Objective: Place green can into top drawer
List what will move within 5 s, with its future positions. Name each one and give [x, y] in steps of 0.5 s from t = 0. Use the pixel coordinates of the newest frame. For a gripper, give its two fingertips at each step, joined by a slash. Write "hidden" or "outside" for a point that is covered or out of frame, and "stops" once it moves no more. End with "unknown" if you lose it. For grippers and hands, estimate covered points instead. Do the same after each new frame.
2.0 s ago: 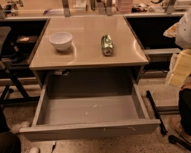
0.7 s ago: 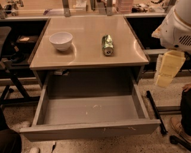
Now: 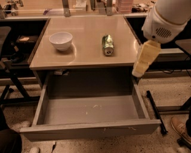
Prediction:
robot gripper: [136, 75]/[143, 30] [127, 65]/[137, 26] [118, 54]/[131, 22] [110, 44]/[128, 20] [106, 37]/[133, 22] [105, 37]/[134, 23] [103, 38]/[132, 28] [100, 41]/[129, 34] [96, 44]/[125, 40] [96, 47]/[121, 45] [102, 50]/[114, 48]

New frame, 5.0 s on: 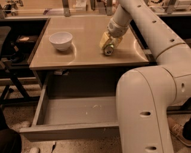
green can: [108, 45] [107, 44] [110, 44] [114, 46] [114, 52] [111, 59] [105, 70] [104, 77] [104, 87] [106, 96] [107, 102]
robot gripper: [102, 50]/[114, 48] [102, 49]/[114, 46] [106, 49]/[117, 46] [111, 52]/[122, 49] [112, 58]/[122, 55] [109, 64]/[119, 61] [102, 76]/[112, 72] [100, 83]/[111, 79] [101, 93]/[111, 89] [103, 101]/[113, 97] [104, 107]/[114, 103]

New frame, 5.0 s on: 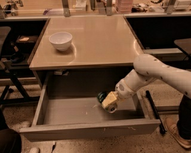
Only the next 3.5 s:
green can: [107, 102] [107, 103] [107, 104] [108, 106] [108, 110] [107, 110] [106, 110] [108, 109]
robot gripper: [104, 107]/[114, 103] [104, 108]/[114, 104] [104, 108]/[114, 105] [102, 108]/[117, 105] [98, 105]/[123, 105] [97, 102]/[125, 100] [96, 98]/[127, 96] [99, 91]/[134, 87]

